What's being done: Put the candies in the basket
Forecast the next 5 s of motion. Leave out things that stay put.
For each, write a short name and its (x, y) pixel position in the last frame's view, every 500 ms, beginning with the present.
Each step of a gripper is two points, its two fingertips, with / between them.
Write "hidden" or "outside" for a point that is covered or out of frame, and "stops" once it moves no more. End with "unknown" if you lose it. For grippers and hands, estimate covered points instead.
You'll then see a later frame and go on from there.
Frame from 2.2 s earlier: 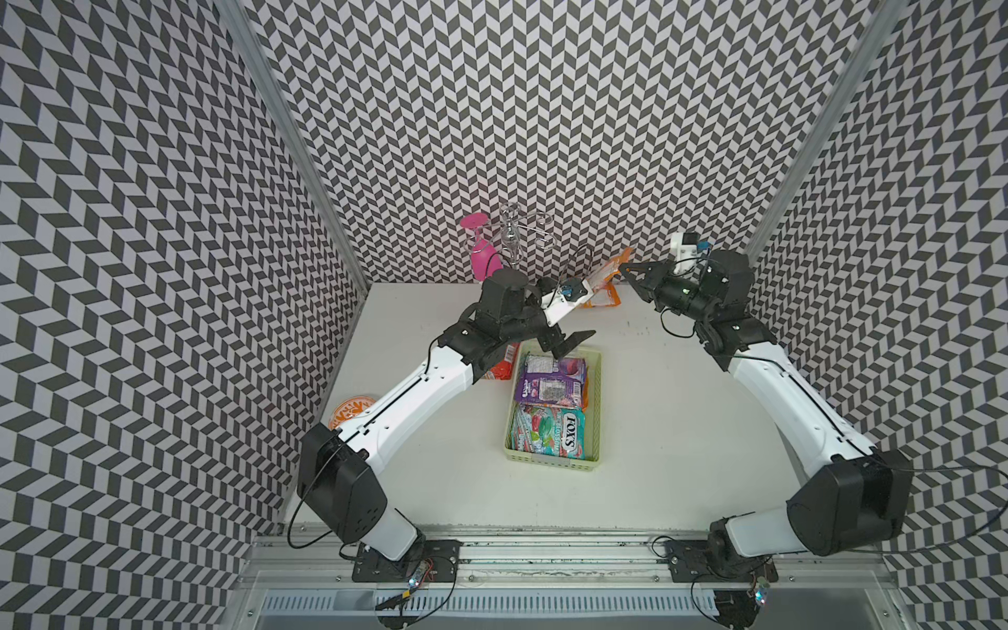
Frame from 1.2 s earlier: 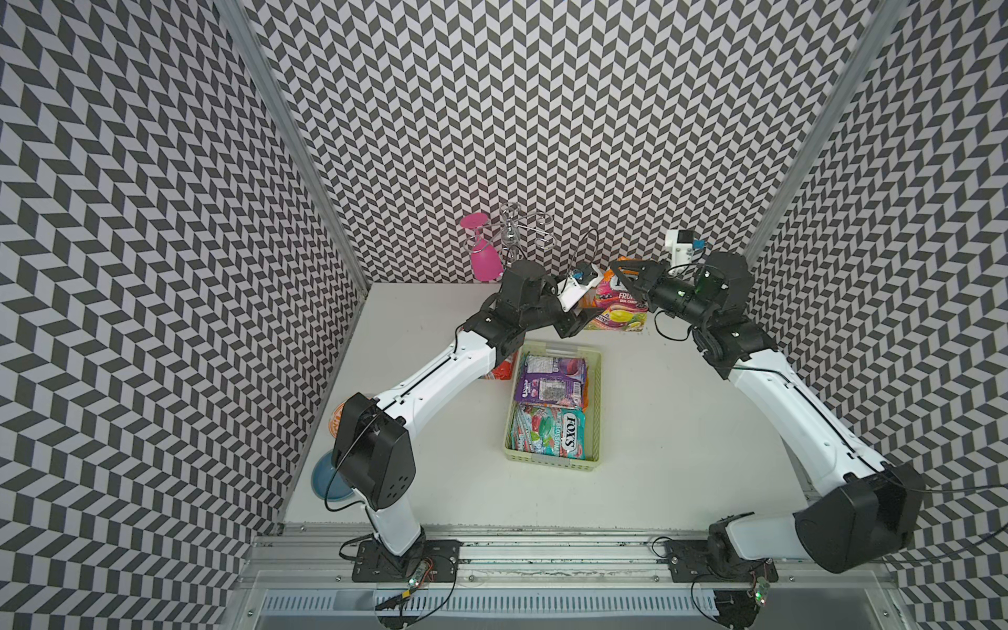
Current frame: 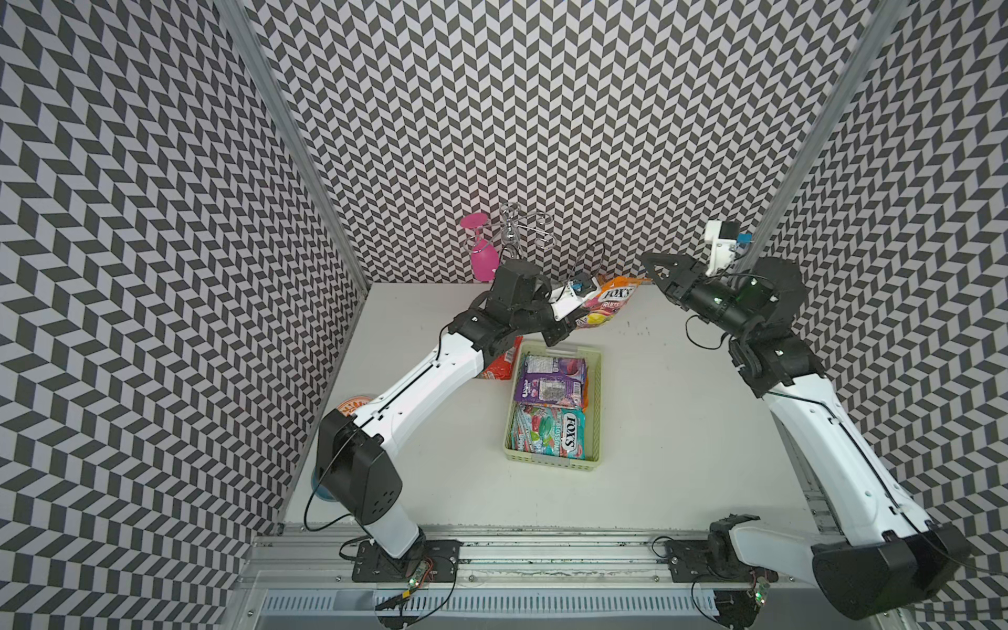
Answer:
orange candy bag: (608, 299) (578, 347) (559, 389) (558, 408) (554, 428) stops
robot's left gripper: (586, 308)/(587, 311) (542, 360)/(543, 364) (529, 397)/(529, 400) (526, 402)/(526, 406) (530, 415)/(529, 437) (525, 385)/(529, 420) (470, 355)/(492, 385) stops
robot's right gripper: (642, 255)/(647, 261) (645, 293)/(664, 297) (638, 318)/(669, 321) (638, 324)/(670, 327) (635, 328)/(664, 330) (599, 364)/(621, 352) (554, 432)/(565, 397) (531, 451)/(539, 413) (529, 447)/(538, 411) (531, 444)/(540, 409) (520, 431)/(530, 395)

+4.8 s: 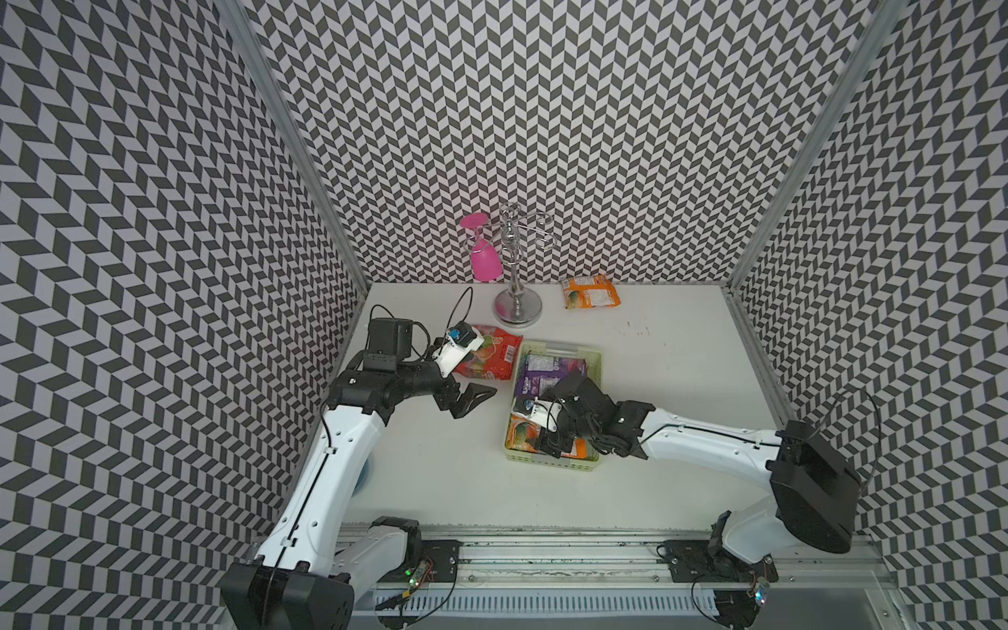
robot's left gripper: (472, 356)/(494, 390) (472, 356)/(494, 390) (472, 356)/(494, 390) (475, 359)/(497, 394) (478, 359)/(498, 394) (479, 360)/(500, 394) (479, 359)/(499, 393) (478, 359)/(499, 393) (475, 357)/(498, 390) (483, 321)/(507, 357) (502, 305)/(528, 340)
robot's right gripper: (527, 442)/(536, 405) (517, 434)/(527, 400) (519, 417)/(533, 383) (550, 328)/(577, 309) (583, 301)/(609, 302) (611, 297)/(629, 307) (606, 298)/(615, 307) (605, 291)/(612, 300) (604, 291)/(604, 291) (599, 276)/(599, 277) (597, 254)/(597, 255)

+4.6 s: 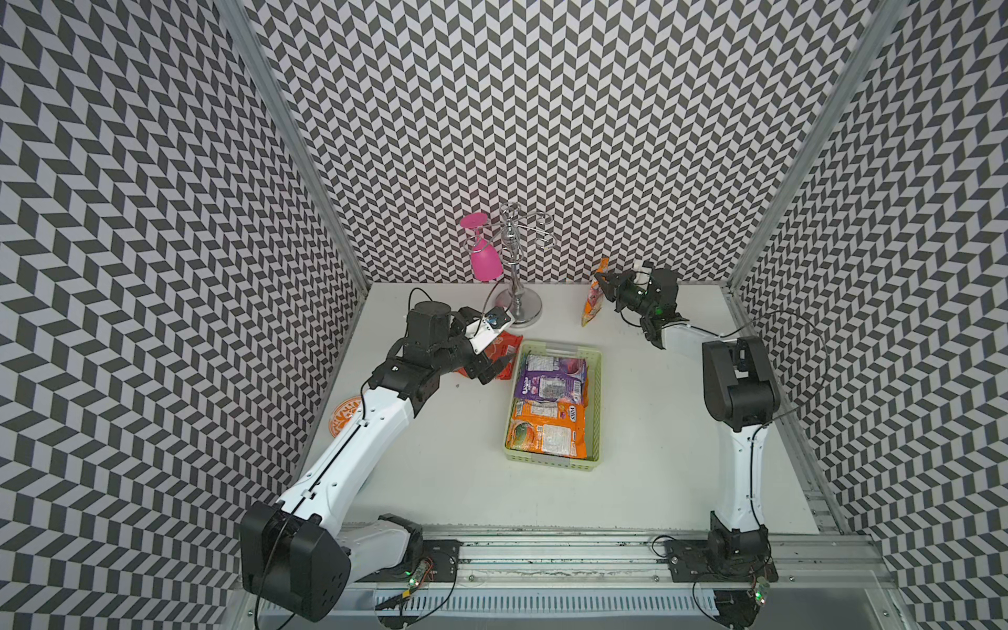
orange candy bag: (595, 291) (597, 285) (598, 279) (584, 276) (584, 278) (582, 289) (568, 325) (559, 365) (556, 377) stops
robot's left gripper: (489, 318)/(513, 354) (511, 300)/(536, 335) (547, 279)/(571, 313) (563, 280)/(586, 311) (570, 274)/(589, 297) (575, 290)/(579, 296) (549, 321)/(553, 328) (548, 355)/(550, 362) (546, 363)/(549, 382) (542, 351)/(549, 392) (469, 311)/(501, 340)
robot's right gripper: (596, 273)/(596, 274) (596, 249)/(596, 250) (601, 252)/(601, 253) (595, 254)/(595, 255) (592, 265)/(591, 266) (597, 276)/(597, 281) (647, 309)/(649, 319) (655, 327)/(663, 336) (647, 336)/(655, 344) (636, 344)/(644, 351) (563, 371)/(571, 373)

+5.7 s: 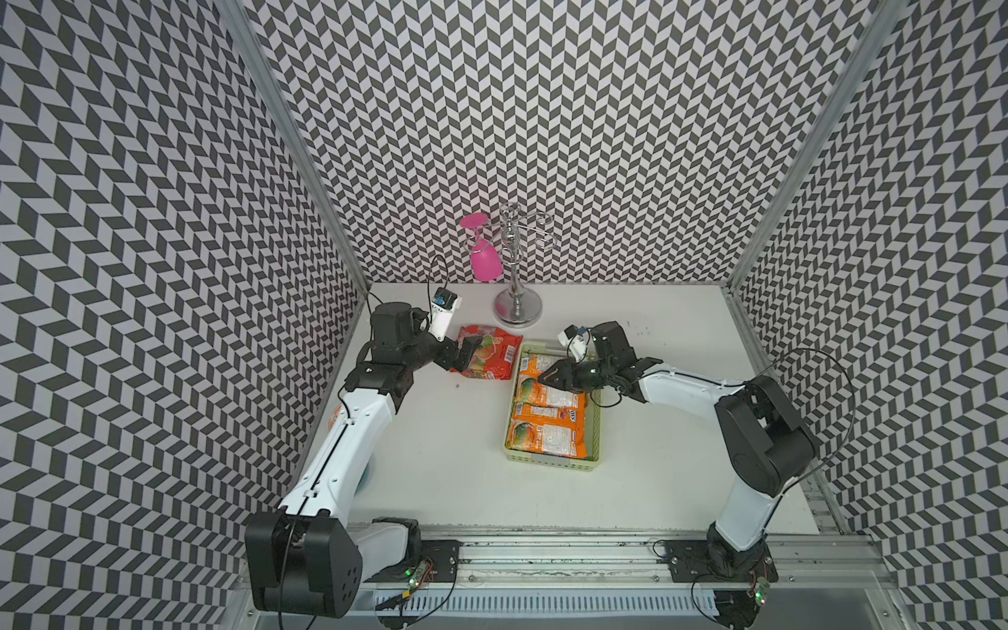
red candy bag: (485, 351) (485, 351) (485, 351) (485, 351) (485, 351) (482, 349) (467, 335) (465, 324) (515, 349) (558, 392) (572, 411)
robot's left gripper: (446, 318)/(480, 338) (448, 326)/(482, 341) (444, 337)/(474, 342) (443, 347)/(468, 346) (453, 350)/(470, 347) (461, 346)/(461, 346) (449, 326)/(450, 326) (456, 307)/(456, 307) (517, 335)/(517, 336) (557, 373)/(558, 373) (561, 390)/(561, 390)
robot's right gripper: (539, 378)/(548, 381) (546, 367)/(554, 369) (587, 349)/(596, 352) (616, 346)/(635, 348) (633, 355)/(664, 359) (642, 360)/(672, 370) (620, 360)/(646, 365) (603, 354)/(626, 354) (603, 359)/(626, 355) (607, 373)/(627, 365) (607, 375)/(628, 367)

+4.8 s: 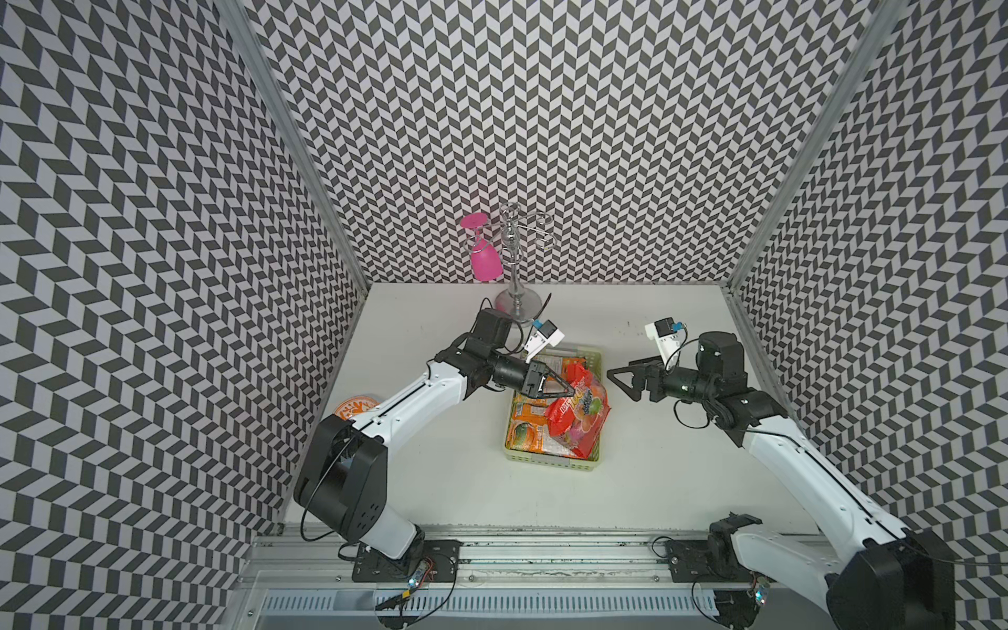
red candy bag: (578, 409) (564, 412) (554, 417) stops
robot's left gripper: (573, 391)/(573, 391) (541, 396)/(541, 396) (527, 406)/(528, 406) (522, 409)/(523, 409) (508, 403)/(520, 403) (519, 412)/(527, 412) (513, 405)/(524, 405) (518, 425)/(527, 424) (508, 415)/(515, 413) (498, 397)/(514, 397) (446, 345)/(477, 351)
robot's right gripper: (607, 374)/(628, 366) (600, 383)/(618, 373) (585, 398)/(605, 387) (561, 397)/(576, 390) (557, 393)/(562, 389) (557, 392)/(561, 390) (561, 390)/(564, 388) (560, 390)/(564, 388) (559, 391)/(563, 389) (555, 373)/(566, 367) (596, 331)/(622, 324)

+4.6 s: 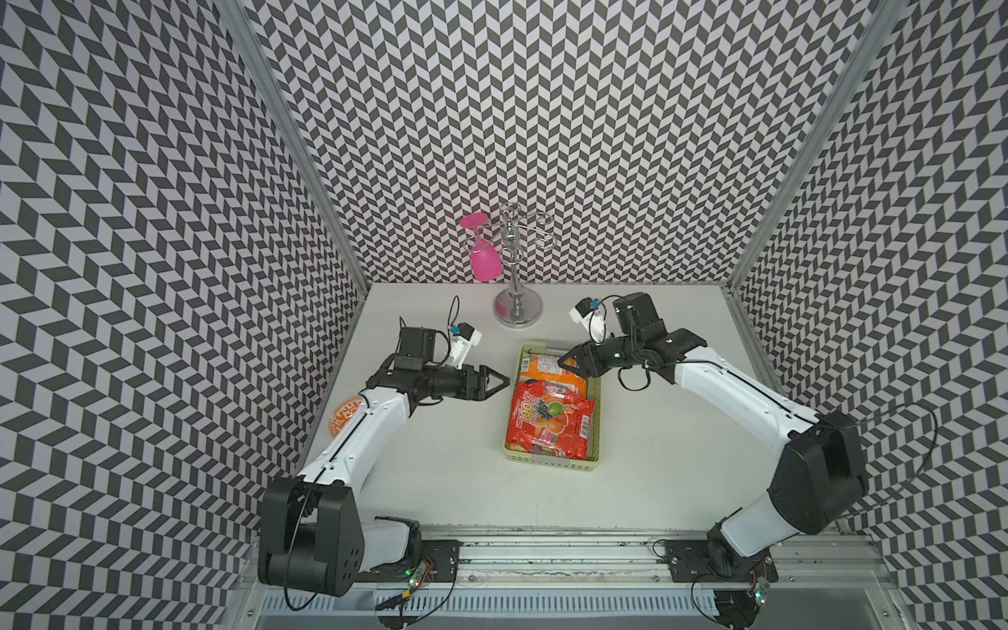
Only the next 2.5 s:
robot's left gripper: (489, 380)/(508, 382) (438, 345)/(470, 351) (427, 351)/(462, 358) (421, 357)/(457, 363) (410, 362)/(448, 364) (408, 362)/(447, 364)
robot's right gripper: (559, 363)/(572, 356) (606, 329)/(637, 322) (648, 327)/(688, 328) (668, 340)/(711, 345) (672, 355)/(714, 360) (670, 361)/(712, 367)

